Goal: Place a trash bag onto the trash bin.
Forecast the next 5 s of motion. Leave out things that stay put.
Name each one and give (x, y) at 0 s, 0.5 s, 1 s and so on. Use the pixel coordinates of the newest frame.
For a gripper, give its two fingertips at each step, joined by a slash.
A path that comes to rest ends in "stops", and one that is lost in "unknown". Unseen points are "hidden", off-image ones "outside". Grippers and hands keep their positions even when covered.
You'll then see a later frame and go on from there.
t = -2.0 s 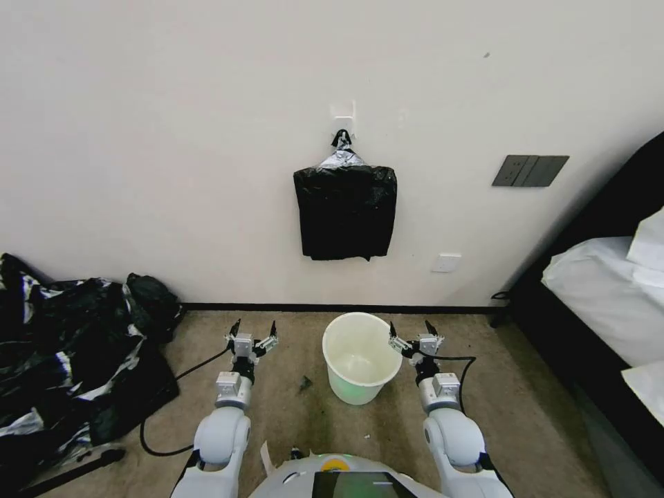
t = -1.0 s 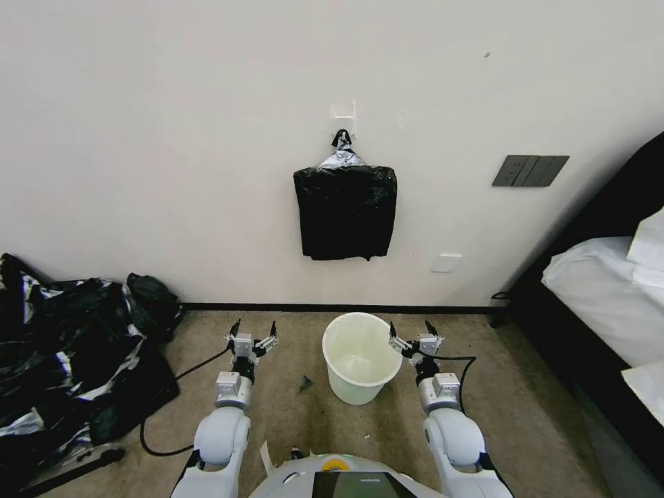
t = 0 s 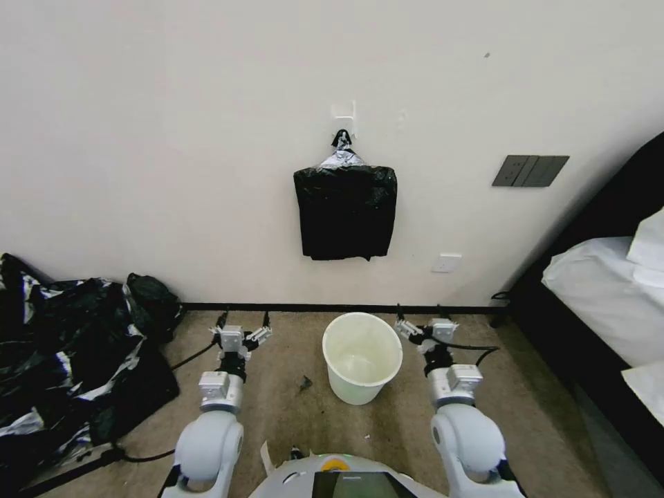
robot's left gripper: (228, 309)/(267, 310) (214, 301)/(260, 302) (205, 293)/(253, 293) (206, 299)/(253, 300) (200, 319)/(247, 318) (198, 319)/(246, 318) (200, 320)/(248, 319) (201, 319)/(249, 318) (200, 317)/(248, 316) stops
robot's right gripper: (438, 306)/(400, 304) (440, 295)/(400, 291) (415, 268)/(393, 253) (364, 217)/(362, 188) (354, 178)/(353, 143) (352, 174)/(350, 139) (347, 166)/(344, 135) (347, 157)/(346, 139) (345, 152)/(345, 152) (343, 162)/(343, 162) (351, 158)/(352, 141)

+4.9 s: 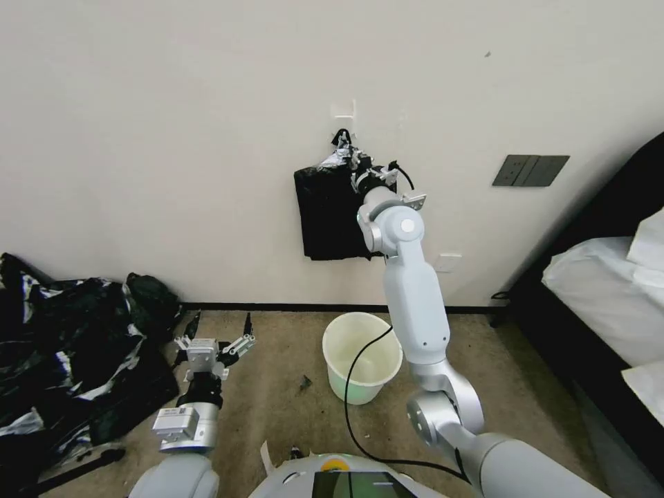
robot's left gripper: (200, 314)/(249, 313) (201, 313)/(250, 313) (202, 312)/(250, 312) (202, 311)/(250, 312) (201, 310)/(250, 310) (201, 308)/(250, 308) (201, 301)/(250, 301) (203, 296)/(251, 297) (228, 275)/(274, 285) (262, 225)/(302, 243) (296, 199)/(333, 217)
robot's right gripper: (350, 156)/(351, 145) (348, 162)/(349, 145) (345, 158)/(345, 147) (345, 154)/(345, 149) (343, 157)/(343, 157) (345, 189)/(345, 189) (344, 230)/(344, 230) (345, 257)/(345, 257) (344, 275)/(344, 275) (336, 261)/(336, 260) (338, 259)/(338, 259)

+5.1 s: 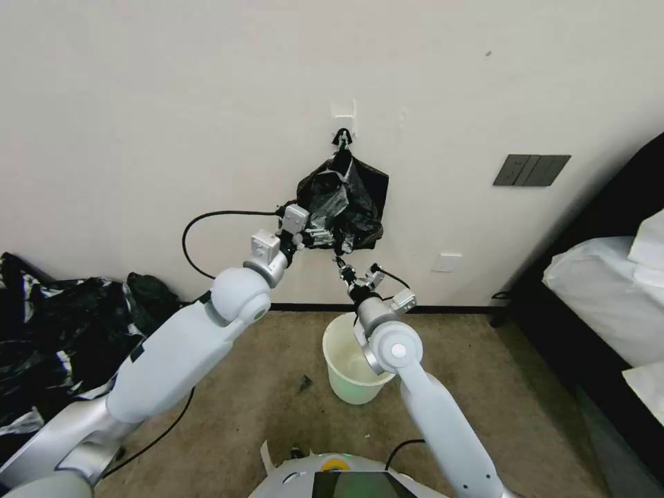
robot's left gripper: (301, 199)/(336, 217) (306, 202)/(341, 220) (312, 205)/(332, 214) (311, 200)/(311, 200) (312, 201)/(312, 201) (315, 203)/(316, 203) (311, 204)/(312, 204) (315, 204)/(316, 204) stops
robot's right gripper: (338, 258)/(338, 258) (341, 257)/(340, 257) (345, 261)/(345, 261) (350, 261)/(349, 259) (378, 234)/(355, 234) (360, 210)/(325, 228) (364, 200)/(331, 218) (367, 202)/(336, 226) (361, 204)/(334, 229) (369, 205)/(352, 221) (376, 205)/(371, 208)

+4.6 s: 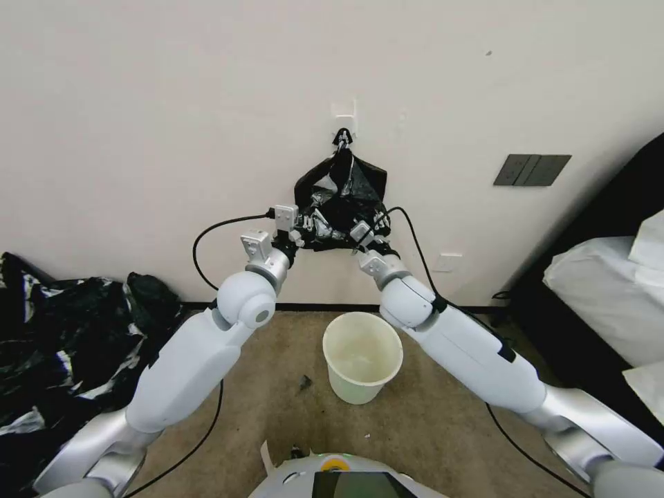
black trash bag: (340, 205) (343, 208) (345, 210) (350, 226) (356, 260) (357, 283) (354, 294) (352, 312) (353, 321) (354, 328) (354, 337)
robot's left gripper: (315, 204)/(315, 204) (317, 208)/(317, 208) (315, 208)/(315, 208) (311, 232)/(311, 232) (309, 256)/(309, 256) (309, 266)/(309, 266) (304, 251)/(304, 251) (318, 290)/(318, 290) (313, 285)/(313, 285) (323, 299)/(323, 299) (320, 335)/(320, 335)
robot's right gripper: (369, 207)/(354, 220) (380, 205)/(378, 206) (380, 204)/(380, 204) (393, 226)/(393, 226) (402, 240)/(402, 239) (405, 271)/(405, 270) (401, 281)/(401, 281) (388, 326)/(388, 326) (375, 315)/(375, 315) (372, 327)/(372, 327) (380, 332)/(380, 332)

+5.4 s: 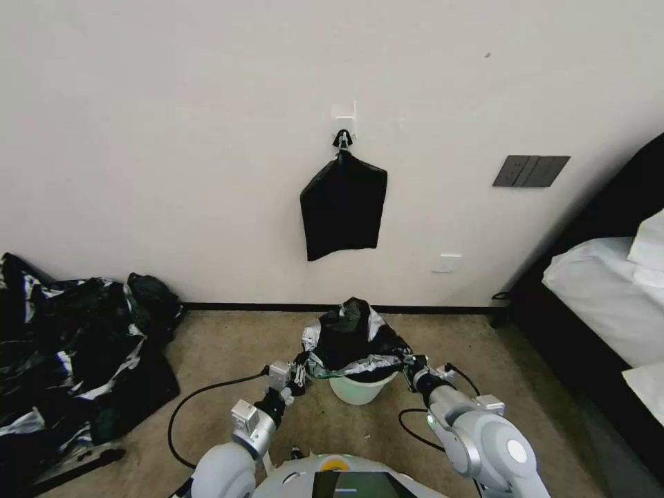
black trash bag: (354, 343) (358, 353) (358, 359) (358, 366) stops
robot's left gripper: (310, 348)/(310, 348) (311, 361)/(311, 361) (314, 374)/(314, 374) (315, 372)/(316, 372) (323, 376)/(323, 376) (322, 383)/(322, 383) (319, 379)/(319, 379) (320, 373)/(320, 373) (316, 370)/(321, 373) (303, 367)/(327, 379) (298, 361)/(329, 376)
robot's right gripper: (397, 348)/(397, 348) (408, 365)/(408, 365) (400, 375)/(400, 374) (395, 376)/(395, 376) (395, 376)/(395, 376) (392, 381)/(392, 381) (393, 376)/(393, 376) (389, 370)/(389, 370) (396, 377)/(393, 366) (403, 397)/(388, 370) (412, 396)/(392, 368)

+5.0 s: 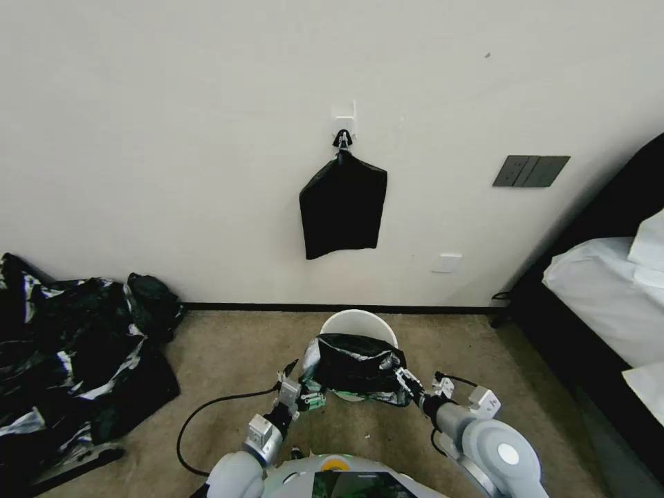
black trash bag: (356, 367) (359, 368) (361, 353) (360, 356) (359, 359) (358, 362) (358, 362) (356, 361) (347, 352) (340, 325) (330, 323)
pale green trash bin: (357, 354) (357, 354) (357, 354) (357, 354) (357, 354) (357, 354) (357, 354) (356, 353) (353, 346) (351, 335) (345, 340)
robot's left gripper: (298, 361)/(329, 376) (295, 346)/(326, 360) (284, 318)/(318, 330) (279, 314)/(313, 325) (257, 303)/(292, 306) (245, 298)/(281, 299) (246, 300)/(283, 300) (244, 301)/(280, 301) (251, 307)/(287, 308) (256, 308)/(293, 310) (251, 306)/(289, 306)
robot's right gripper: (412, 396)/(392, 368) (416, 377)/(392, 357) (433, 323)/(406, 319) (429, 317)/(403, 316) (409, 285)/(389, 298) (373, 295)/(357, 309) (372, 304)/(357, 317) (369, 311)/(360, 319) (367, 311)/(366, 312) (379, 310)/(378, 310) (384, 326)/(383, 325)

